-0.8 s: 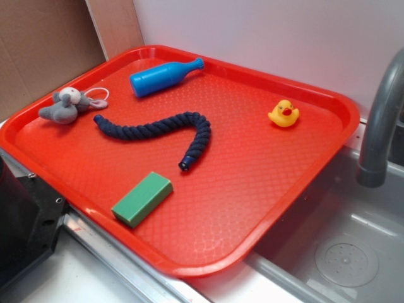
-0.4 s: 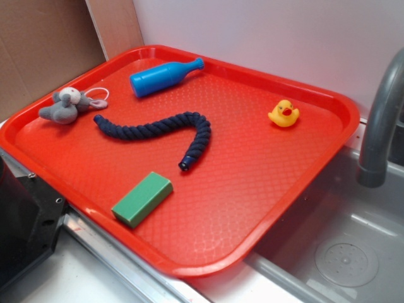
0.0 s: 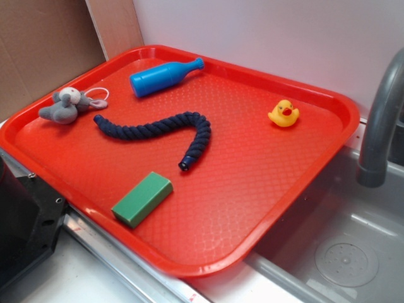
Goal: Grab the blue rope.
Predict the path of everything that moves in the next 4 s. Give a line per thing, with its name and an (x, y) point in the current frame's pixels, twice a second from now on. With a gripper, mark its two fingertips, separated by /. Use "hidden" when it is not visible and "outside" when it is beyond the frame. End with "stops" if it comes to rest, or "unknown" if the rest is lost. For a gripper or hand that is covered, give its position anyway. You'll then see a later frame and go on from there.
dark blue rope: (163, 128) (163, 128) (163, 128) (163, 128) (163, 128) (163, 130) (163, 131) (162, 125) (160, 74)
robot's right gripper: outside (159, 7)/(180, 28) (158, 62)/(171, 86) (145, 72)/(156, 97) (149, 79)/(159, 105) (160, 108)/(165, 137) (149, 130)/(152, 156) (152, 131)/(155, 149) (139, 77)/(147, 85)

